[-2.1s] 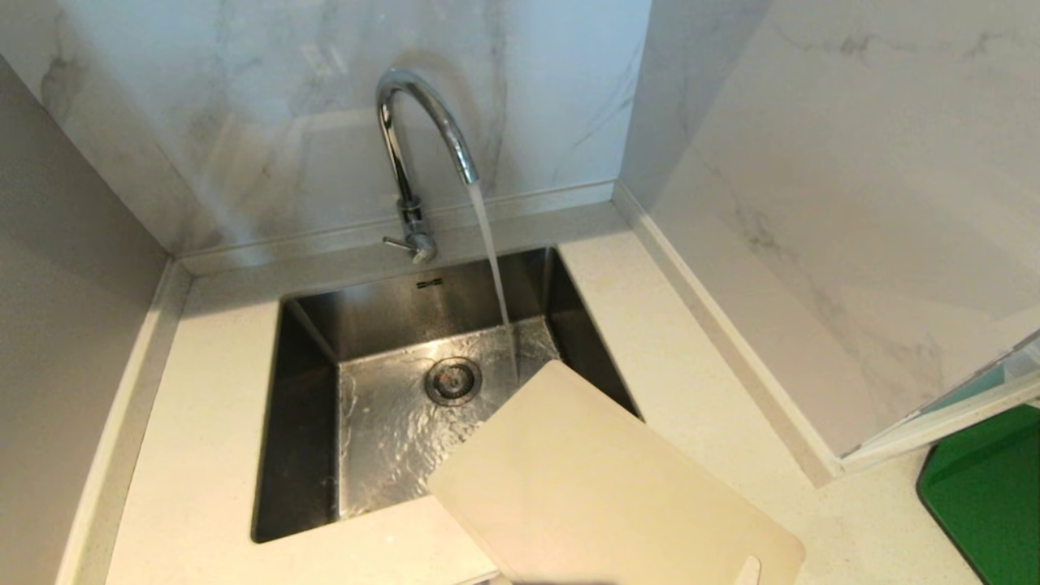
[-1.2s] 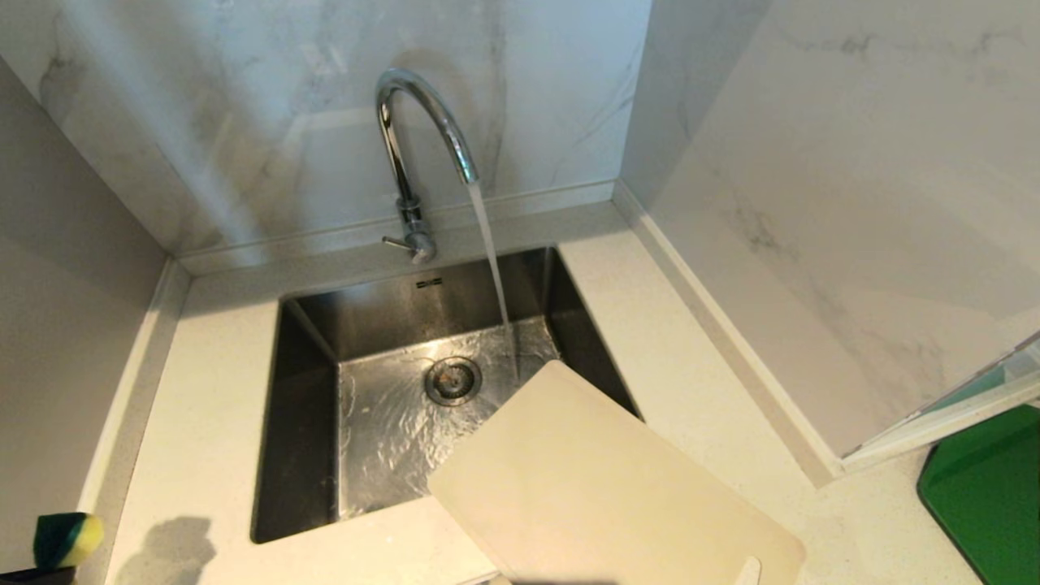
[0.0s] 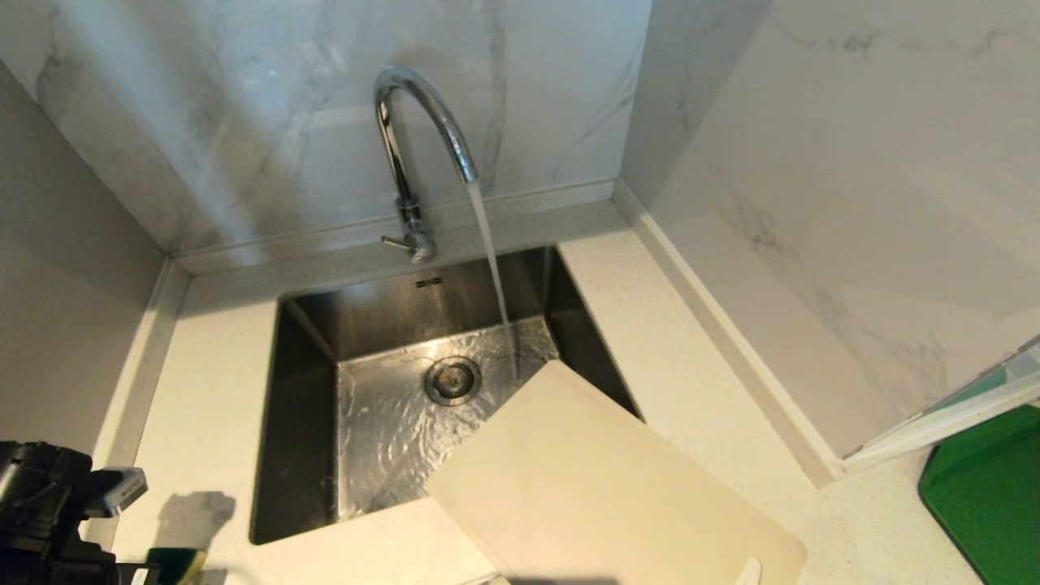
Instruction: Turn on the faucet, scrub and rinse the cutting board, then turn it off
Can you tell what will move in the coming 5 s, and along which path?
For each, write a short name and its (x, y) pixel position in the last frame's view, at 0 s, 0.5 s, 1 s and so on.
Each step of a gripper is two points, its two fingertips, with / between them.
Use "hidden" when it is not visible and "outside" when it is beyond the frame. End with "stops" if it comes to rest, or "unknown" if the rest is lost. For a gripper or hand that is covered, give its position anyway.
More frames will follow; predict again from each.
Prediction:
robot's left gripper: outside (105, 580)/(182, 577) (124, 574)/(174, 573) (206, 512)/(208, 512) (248, 458)/(249, 458) (322, 340)/(323, 340) (390, 295)/(392, 295) (420, 259)/(421, 259) (419, 241)/(420, 241) (409, 242)/(410, 242) (406, 246)/(407, 246)

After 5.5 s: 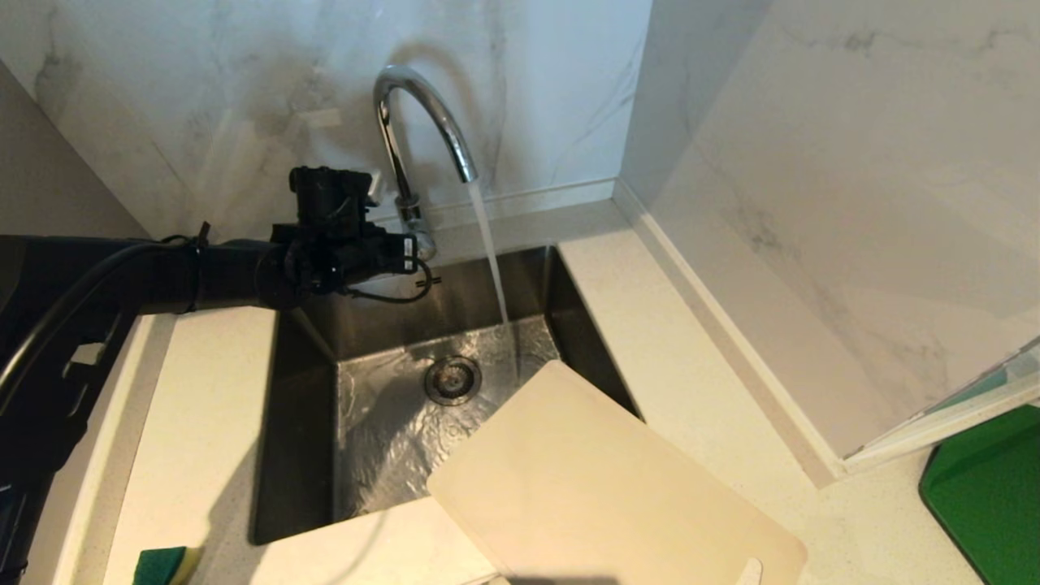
robot's left gripper: (402, 245)/(404, 245) (399, 242)/(400, 242) (392, 241)/(393, 241) (386, 238)/(387, 239) (380, 237)/(381, 237) (373, 240)/(374, 240) (375, 238)/(376, 238) (370, 242)/(371, 242) (326, 217)/(327, 217) (219, 262)/(221, 262) (84, 379)/(86, 380)

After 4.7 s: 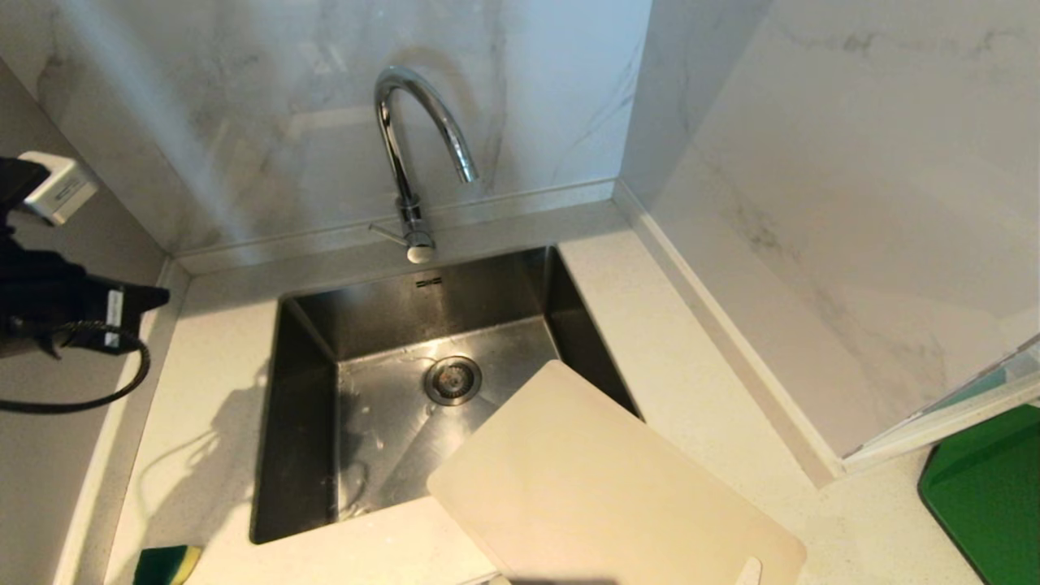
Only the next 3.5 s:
robot's left gripper: (164, 299)/(166, 300) (54, 413)/(56, 413) outside outside outside stops

